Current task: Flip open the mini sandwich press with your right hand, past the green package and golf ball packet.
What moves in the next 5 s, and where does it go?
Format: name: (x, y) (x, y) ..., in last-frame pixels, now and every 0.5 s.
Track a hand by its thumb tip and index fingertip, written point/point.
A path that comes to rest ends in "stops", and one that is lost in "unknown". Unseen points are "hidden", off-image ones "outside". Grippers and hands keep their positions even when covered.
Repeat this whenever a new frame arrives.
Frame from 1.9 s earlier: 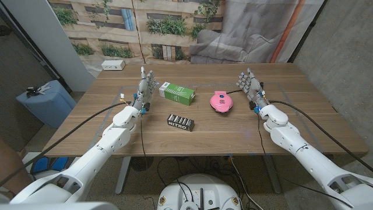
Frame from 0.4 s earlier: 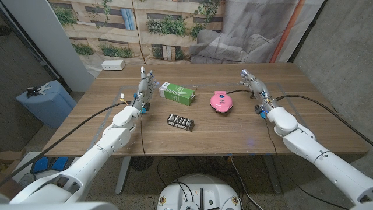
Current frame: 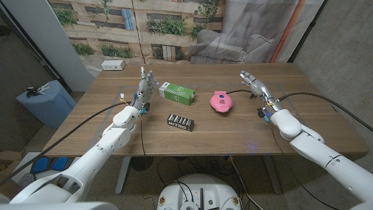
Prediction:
right robot hand: (241, 74)/(242, 72) (234, 83)/(239, 73) (227, 90)/(234, 76) (221, 98)/(227, 78) (216, 104)/(222, 81) (213, 109)/(218, 82) (214, 112)/(218, 84) (217, 114)/(219, 87) (220, 116)/(219, 90) (223, 116)/(220, 92) (224, 116)/(219, 93)

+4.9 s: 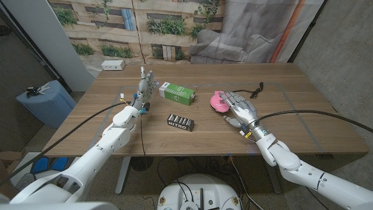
right robot hand: (224, 117)/(219, 93) (224, 115)/(219, 92) (224, 113)/(219, 91) (224, 111)/(220, 89) (224, 109)/(221, 86) (225, 106)/(223, 82) (225, 102)/(223, 78) (223, 98)/(222, 74) (223, 94)/(222, 69) (223, 89)/(223, 64) (223, 85)/(223, 61)

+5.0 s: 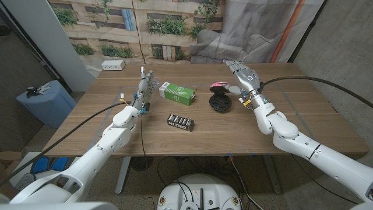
pink mini sandwich press: (220, 97) (220, 96) (219, 94) (219, 93) (219, 91) stops
right robot hand: (223, 85)/(223, 61) (222, 82)/(223, 58) (221, 79)/(221, 56) (220, 76)/(219, 54) (220, 74)/(219, 52) (219, 72)/(218, 50) (218, 70)/(217, 49) (219, 69)/(218, 47) (222, 69)/(225, 47) (226, 69)/(234, 51) (230, 71)/(239, 57)

